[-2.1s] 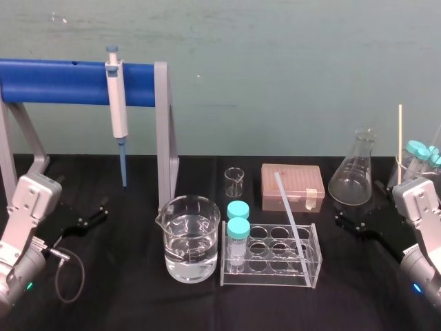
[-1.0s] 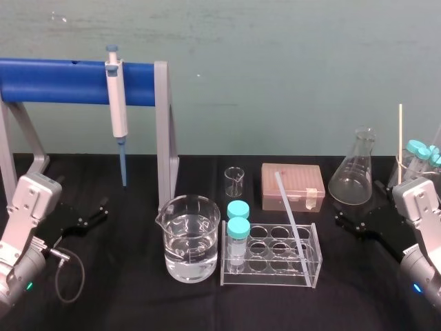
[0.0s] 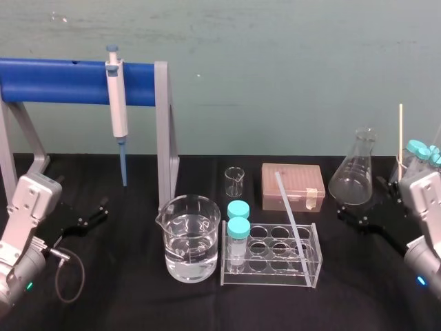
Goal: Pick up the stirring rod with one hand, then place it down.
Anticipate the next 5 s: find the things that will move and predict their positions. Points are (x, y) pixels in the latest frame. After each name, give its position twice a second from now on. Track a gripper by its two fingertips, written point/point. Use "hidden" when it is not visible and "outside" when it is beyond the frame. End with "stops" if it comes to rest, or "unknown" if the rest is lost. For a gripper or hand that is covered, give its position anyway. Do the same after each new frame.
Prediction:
translucent white stirring rod: (293, 229) (293, 229) (293, 229) (293, 229) (293, 229) (293, 229) (293, 229) (298, 221) (304, 211) (311, 201) (318, 175)
robot's right gripper: (336, 196)/(373, 178) (326, 183)/(355, 169) (287, 208)/(311, 190) (266, 214)/(291, 195) (262, 211)/(289, 191) (265, 209)/(285, 194) (273, 204)/(280, 199) (279, 199)/(281, 198) (293, 180)/(296, 178) (306, 177)/(309, 175) (329, 120)/(331, 118)

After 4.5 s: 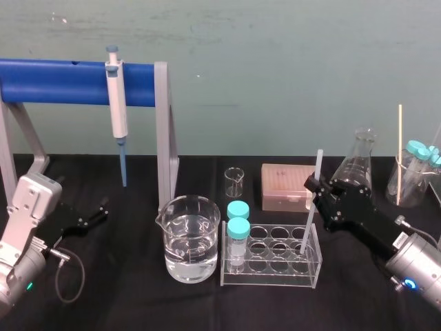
translucent white stirring rod: (311, 201) (318, 175) (326, 149) (332, 128) (329, 129) (326, 130) (326, 130) (326, 131) (325, 133) (321, 142) (311, 173)
robot's right gripper: (306, 177)/(309, 175) (329, 120)/(331, 118) (333, 101)/(335, 99) (327, 103)/(330, 101) (325, 103)/(328, 101) (323, 104)/(325, 102) (322, 104)/(325, 102) (322, 105)/(324, 103) (321, 108)/(324, 106) (319, 110)/(322, 108) (301, 155)/(303, 152)

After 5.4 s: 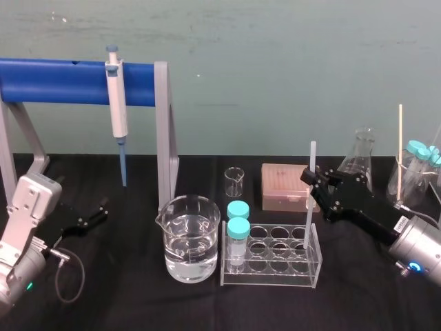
translucent white stirring rod: (309, 195) (307, 192) (306, 198) (304, 205) (302, 211) (300, 218) (298, 223) (292, 230) stops
robot's right gripper: (302, 170)/(304, 168) (298, 167)/(301, 165) (298, 171)/(301, 169) (296, 184)/(298, 182) (293, 191)/(295, 189) (289, 197)/(292, 195) (287, 197)/(292, 193) (279, 201)/(296, 186) (317, 180)/(353, 170) (323, 197)/(358, 189) (323, 195)/(359, 187)

